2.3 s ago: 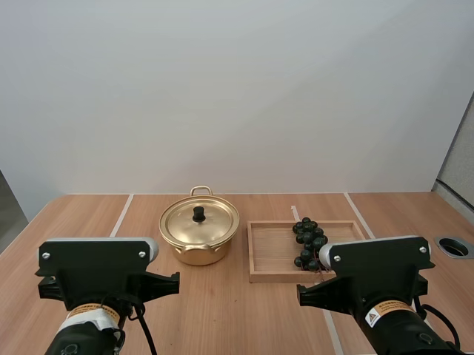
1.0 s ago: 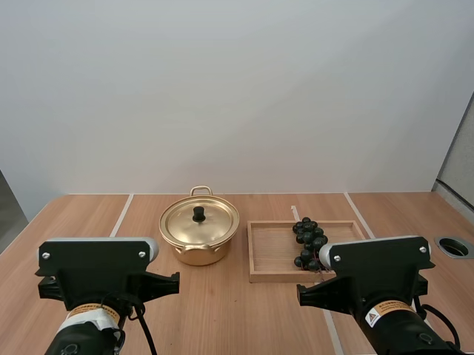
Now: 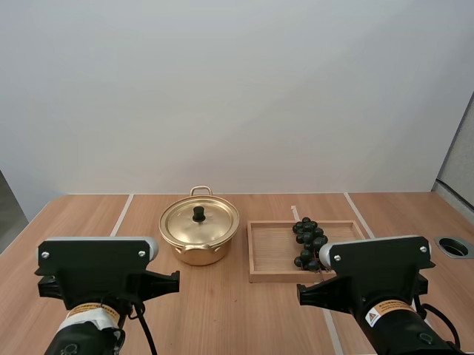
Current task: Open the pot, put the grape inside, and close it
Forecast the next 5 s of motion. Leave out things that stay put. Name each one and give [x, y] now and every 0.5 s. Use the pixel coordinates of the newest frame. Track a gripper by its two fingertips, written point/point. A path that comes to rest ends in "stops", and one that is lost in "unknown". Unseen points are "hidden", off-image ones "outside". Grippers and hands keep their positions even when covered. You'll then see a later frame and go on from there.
robot's left gripper: [129, 253]/[129, 253] [115, 171]/[115, 171] [84, 99]/[84, 99] [148, 126]/[148, 126] [187, 180]/[187, 180] [183, 172]/[183, 172] [177, 163]/[179, 165] [180, 159]/[204, 182] [195, 185]/[215, 206] [198, 201]/[218, 219] [191, 205]/[211, 223]
robot's right gripper: [341, 263]/[341, 263] [356, 195]/[356, 195] [370, 118]/[370, 118] [346, 108]/[346, 108] [330, 147]/[330, 147] [328, 148]/[328, 148] [328, 145]/[328, 145] [309, 156]/[345, 145] [309, 162]/[345, 151] stops

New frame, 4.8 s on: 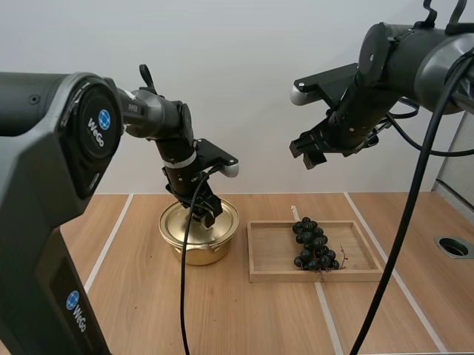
gold pot lid with black knob: [199, 220] [199, 220] [198, 220] [196, 208] [192, 141] [192, 103] [195, 94] stops
robot's left gripper: [192, 206]/[212, 224] [191, 204]/[211, 222] [197, 209]/[204, 216] [195, 198]/[203, 205] [186, 115]/[197, 124] [181, 87]/[193, 96] [185, 79]/[198, 88] stops
robot's right gripper: [309, 162]/[345, 151] [309, 162]/[345, 151] [309, 162]/[345, 151] [308, 167]/[344, 156] [307, 211]/[342, 203] [304, 225]/[339, 218] [301, 241]/[334, 235] [297, 256]/[329, 250] [297, 260]/[325, 256] [299, 259]/[323, 255] [305, 241]/[321, 239]

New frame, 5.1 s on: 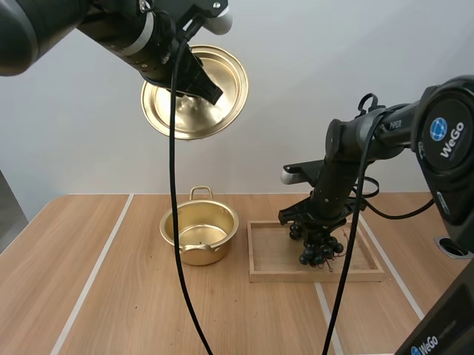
gold pot lid with black knob: [195, 92] [190, 59] [174, 15] [157, 0] [146, 0] stops
bunch of dark grapes: [315, 243] [307, 206] [275, 186] [233, 193] [208, 207] [208, 215] [204, 219] [200, 227] stops
robot's left gripper: [185, 78]/[198, 87] [182, 55]/[196, 65] outside outside outside outside outside outside stops
robot's right gripper: [305, 239]/[321, 236] [304, 201]/[320, 198] [274, 169]/[288, 167] [218, 190]/[231, 186] [202, 203]/[214, 199] [202, 209]/[213, 205] [196, 215]/[208, 211] [191, 232]/[203, 228] [192, 241]/[204, 237] [189, 242]/[205, 236] [182, 239]/[207, 230]

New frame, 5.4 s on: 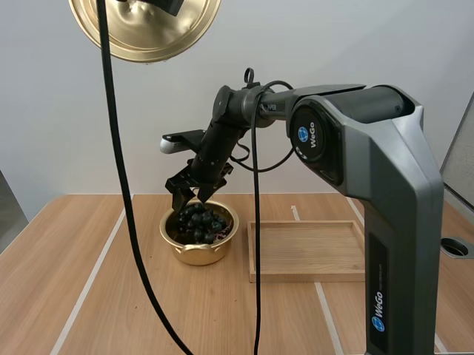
gold pot lid with black knob: [144, 1] [150, 6] [159, 23] [184, 86] [201, 148] [203, 192] [202, 205] [199, 211] [197, 217] stops
robot's left gripper: outside outside outside/[164, 3] [180, 51]/[196, 60] [195, 143]/[206, 149] [199, 184]/[210, 189] [196, 197]/[206, 203] [194, 203]/[204, 209] [194, 210]/[204, 215] [195, 212]/[205, 217] [191, 209]/[210, 219]
robot's right gripper: [175, 209]/[200, 200] [190, 176]/[216, 163] [278, 155]/[301, 148] [330, 149]/[330, 149] stops

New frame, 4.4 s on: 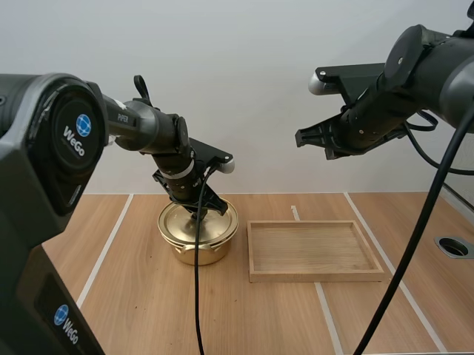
robot's left gripper: [195, 212]/[205, 217] [195, 212]/[206, 218] [188, 206]/[214, 219] [183, 136]/[213, 152] [189, 108]/[190, 108] [157, 93]/[157, 93] [143, 135]/[143, 136] [103, 151]/[103, 151] [89, 192]/[89, 192] [116, 227]/[116, 227] [116, 227]/[116, 227]
robot's right gripper: [331, 153]/[331, 153] [331, 153]/[331, 153] [330, 152]/[330, 152] [330, 152]/[330, 152] [330, 152]/[330, 152] [315, 146]/[315, 146] [317, 160]/[317, 160] [317, 183]/[317, 183] [316, 192]/[316, 192] [316, 216]/[316, 216] [332, 206]/[332, 206]

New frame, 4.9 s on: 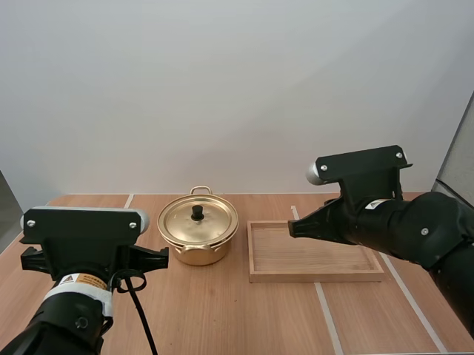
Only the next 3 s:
robot's left gripper: [116, 227]/[116, 227] [109, 225]/[109, 225] [87, 220]/[87, 220] [118, 231]/[118, 231] [141, 252]/[141, 252] stops
robot's right gripper: [326, 213]/[326, 213] [345, 225]/[345, 225] [323, 239]/[323, 239] [322, 240]/[322, 240] [343, 256]/[343, 256] [343, 263]/[343, 263] [343, 263]/[343, 263]

